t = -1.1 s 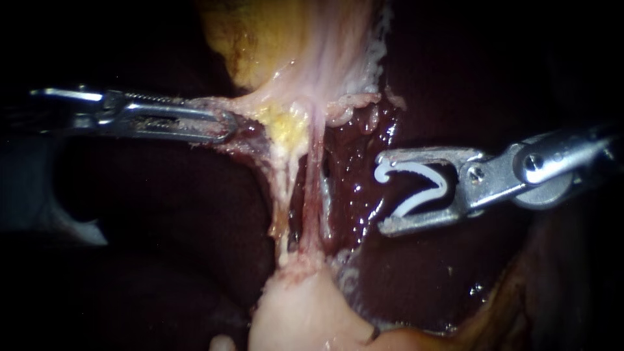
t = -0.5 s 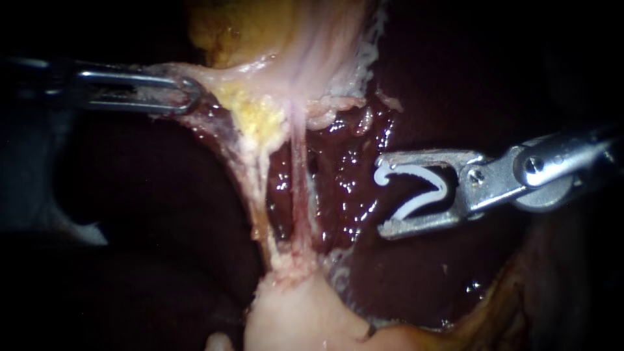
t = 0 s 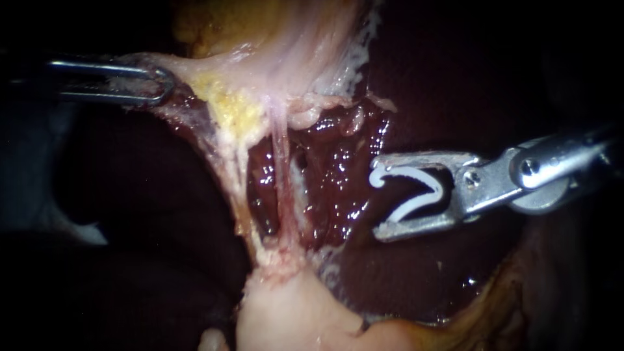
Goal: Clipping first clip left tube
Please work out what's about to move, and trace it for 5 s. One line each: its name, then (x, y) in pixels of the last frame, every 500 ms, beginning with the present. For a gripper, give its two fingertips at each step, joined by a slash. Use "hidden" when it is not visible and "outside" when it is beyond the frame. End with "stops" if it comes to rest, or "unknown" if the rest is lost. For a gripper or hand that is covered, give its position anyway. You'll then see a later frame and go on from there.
white surgical clip: (408, 192) (353, 226) (318, 239) (295, 239) (268, 244) (240, 257) (229, 274) (226, 287) stops
pale yellowish duct: (242, 204) (242, 204) (242, 204) (241, 204) (239, 205) (237, 210) (232, 222) (229, 231) stops
right gripper: (372, 162)/(375, 234) (319, 198)/(323, 267) (286, 214)/(287, 278) (268, 216)/(267, 276) (245, 220)/(242, 278) (210, 237)/(214, 292) (199, 256)/(201, 312) (194, 270)/(195, 324) (193, 275)/(192, 319) (186, 286)/(188, 303) (191, 284)/(193, 301)

